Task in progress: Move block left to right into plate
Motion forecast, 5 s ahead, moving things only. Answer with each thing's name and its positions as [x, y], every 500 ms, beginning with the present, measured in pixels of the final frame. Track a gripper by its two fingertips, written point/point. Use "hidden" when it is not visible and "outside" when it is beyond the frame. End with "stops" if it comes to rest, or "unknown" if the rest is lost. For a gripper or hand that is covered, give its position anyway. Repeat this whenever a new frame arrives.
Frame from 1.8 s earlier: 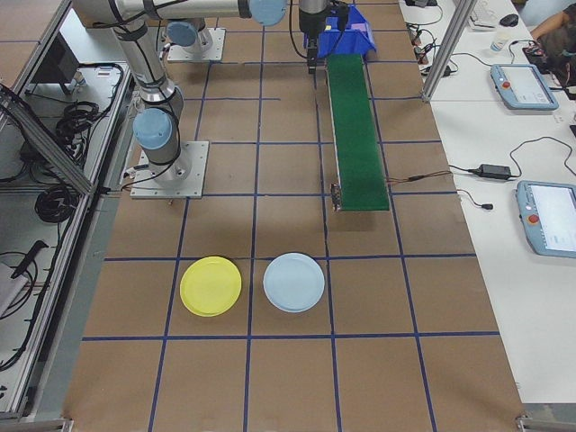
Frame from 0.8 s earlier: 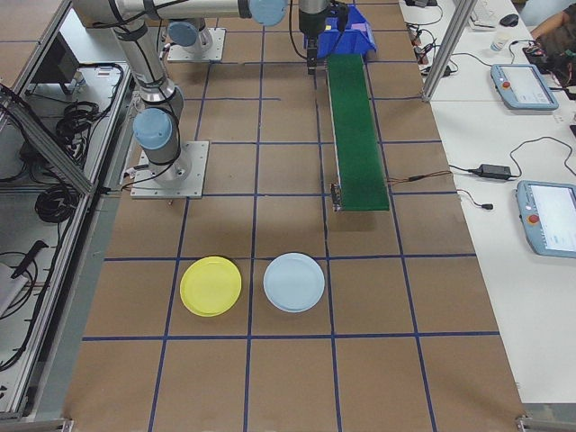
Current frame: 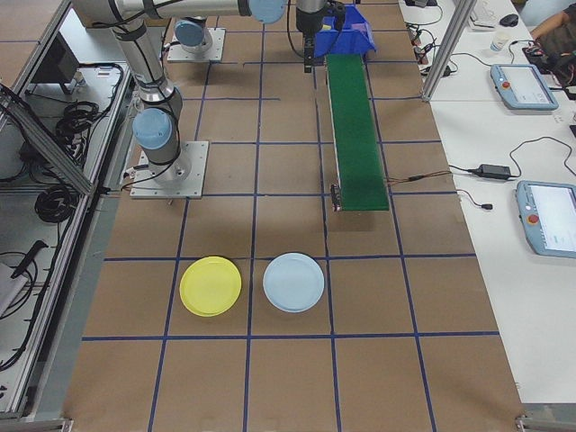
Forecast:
purple block: [358, 29] [358, 29] [358, 29] [358, 26] [355, 13] [353, 30] [350, 51] [349, 57] [349, 63] [349, 69] [350, 75]
robot's left gripper: outside/[363, 6] [366, 13]/[368, 25] [362, 34]/[364, 41] [363, 32]/[363, 37] [357, 7]/[358, 12] [359, 26]/[360, 31] [355, 57]/[355, 63] [349, 58]/[349, 71] [354, 48]/[354, 60] [355, 17]/[357, 29] outside/[346, 6]

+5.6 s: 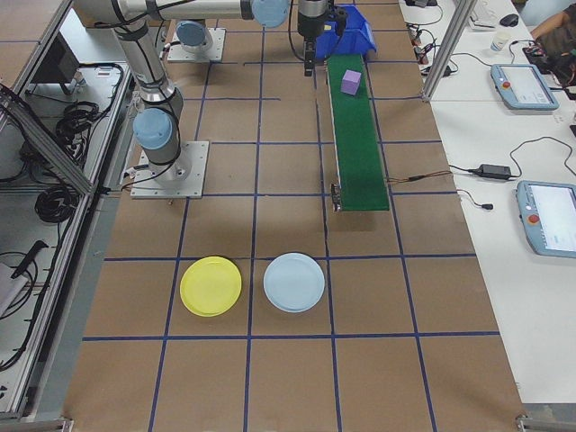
purple block: [351, 82] [351, 87] [352, 93] [353, 99] [354, 105] [355, 112] [356, 120] [357, 127] [358, 134] [358, 140] [359, 146]
yellow block: hidden hidden hidden hidden hidden hidden hidden [344, 54] [346, 59] [347, 65] [347, 69]
robot's left gripper: [329, 10]/[323, 20] [326, 27]/[321, 37] [326, 36]/[324, 41] [340, 13]/[340, 20] [346, 12]/[346, 18] [344, 47]/[343, 54] [345, 52]/[344, 60] [348, 51]/[346, 61] [351, 43]/[349, 56] [342, 3]/[340, 16] outside
robot's right gripper: [309, 57]/[308, 76] [309, 57]/[308, 76] [309, 57]/[309, 75] [309, 57]/[309, 76] [319, 59]/[318, 80] [343, 93]/[340, 118] [363, 124]/[359, 150] [368, 133]/[363, 159] [367, 134]/[362, 159] [368, 133]/[362, 158] [373, 136]/[365, 161]

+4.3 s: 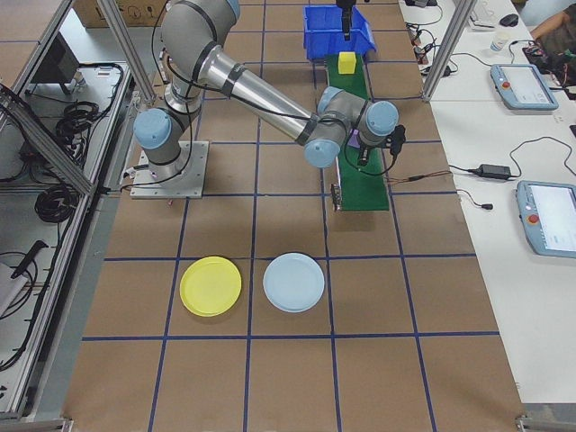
purple block: [358, 138] [359, 143] [360, 149] [361, 154] [353, 174] [346, 194] [338, 214] [301, 258] [294, 267] [291, 272] [289, 274]
yellow block: [347, 62] [347, 67] [348, 72] [349, 76] [350, 82] [351, 88] [352, 93] [353, 100] [354, 106] [355, 113] [356, 117]
robot's left gripper: [350, 29]/[349, 41] outside outside stops
robot's right gripper: [367, 134]/[362, 159] [372, 134]/[364, 159] [373, 140]/[365, 164] [373, 142]/[365, 165] [362, 166]/[361, 169] [357, 179]/[357, 181] [328, 228]/[329, 230] [297, 255]/[296, 271] [294, 258]/[292, 286] [313, 244]/[310, 272] [344, 177]/[342, 202]

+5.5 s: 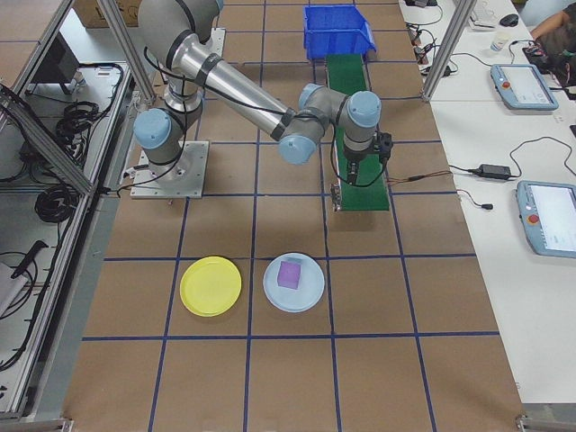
yellow block: hidden hidden [357, 141] [358, 148] [358, 155] [354, 162] [349, 169] [338, 181] [287, 217] [236, 254] [205, 275]
robot's right gripper: [360, 148]/[357, 173] [366, 143]/[362, 167] [367, 137]/[365, 161] [365, 137]/[364, 161] [366, 140]/[365, 164] [365, 162]/[365, 171] [357, 172]/[358, 177] [326, 196]/[326, 200] [265, 247]/[264, 252] [217, 270]/[213, 282] [215, 260]/[204, 289]

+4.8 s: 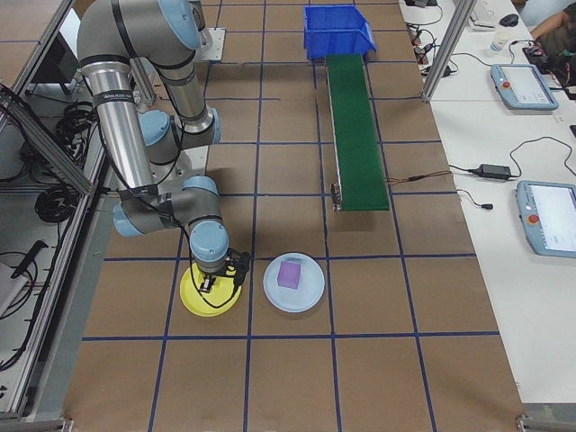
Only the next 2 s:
robot's right gripper: [213, 262]/[203, 288] [218, 259]/[207, 287] [263, 212]/[255, 238] [308, 120]/[306, 140] [297, 69]/[295, 86]

